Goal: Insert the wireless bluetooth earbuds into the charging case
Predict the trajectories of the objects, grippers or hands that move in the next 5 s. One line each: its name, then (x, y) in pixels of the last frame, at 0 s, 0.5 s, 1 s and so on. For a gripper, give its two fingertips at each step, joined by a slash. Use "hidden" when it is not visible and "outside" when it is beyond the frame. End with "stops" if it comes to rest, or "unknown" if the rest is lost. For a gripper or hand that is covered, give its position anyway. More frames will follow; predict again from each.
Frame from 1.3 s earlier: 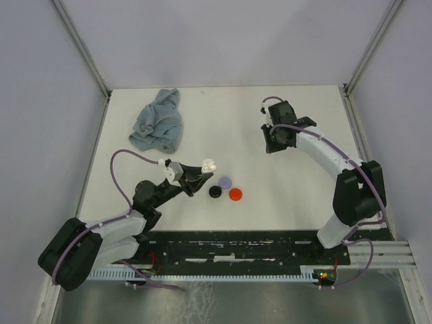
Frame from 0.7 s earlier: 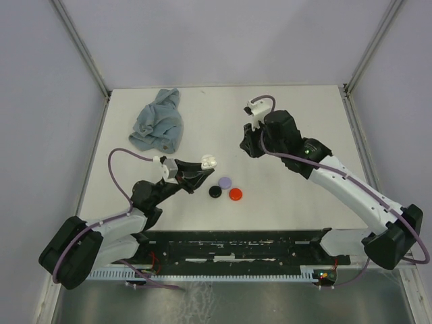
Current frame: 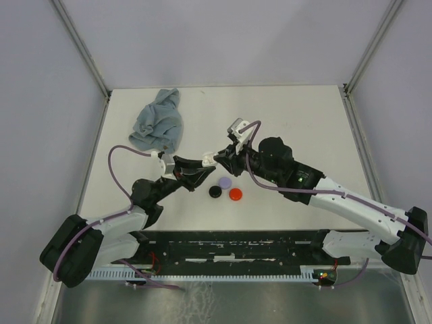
white round charging case: (209, 159) (209, 159) (209, 159) (210, 159) (211, 159) (211, 160) (215, 162) (224, 164) (228, 165) (217, 164) (208, 173)
white earbud: (215, 155) (211, 156) (210, 157) (212, 158) (214, 159) (214, 159) (218, 162) (226, 163) hidden hidden hidden
robot's left gripper: (213, 161)/(215, 166) (213, 161)/(215, 165) (213, 161)/(215, 165) (214, 161)/(216, 165) (214, 161)/(216, 165) (213, 161)/(215, 165) (218, 164)/(219, 169) (227, 166)/(228, 171) (229, 166)/(230, 171) (219, 164)/(222, 166) (207, 179)/(211, 179)
robot's right gripper: (215, 156)/(217, 153) (211, 155)/(213, 153) (209, 158)/(211, 155) (210, 162)/(212, 158) (209, 167)/(218, 154) (216, 161)/(227, 148) (228, 163)/(237, 147) (225, 176)/(227, 158) (227, 179)/(229, 162) (238, 170)/(248, 154) (250, 170)/(264, 157)

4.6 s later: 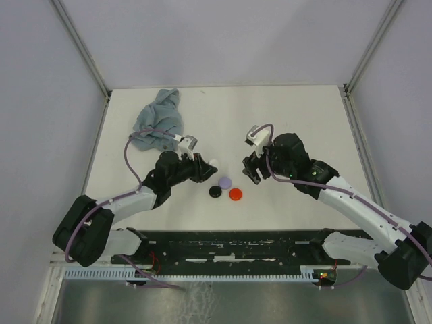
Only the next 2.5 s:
white round charging case: (212, 164) (210, 173) (214, 174) stops
robot's left gripper: (213, 168)/(216, 169) (210, 181)/(213, 180) (210, 180)/(222, 176) (184, 174)/(201, 169) (136, 154)/(157, 149) (131, 161)/(154, 157)
robot's right gripper: (243, 170)/(255, 156) (250, 169)/(265, 157) (255, 166)/(270, 155) (273, 163)/(297, 156) (302, 164)/(330, 165) (309, 165)/(338, 167)

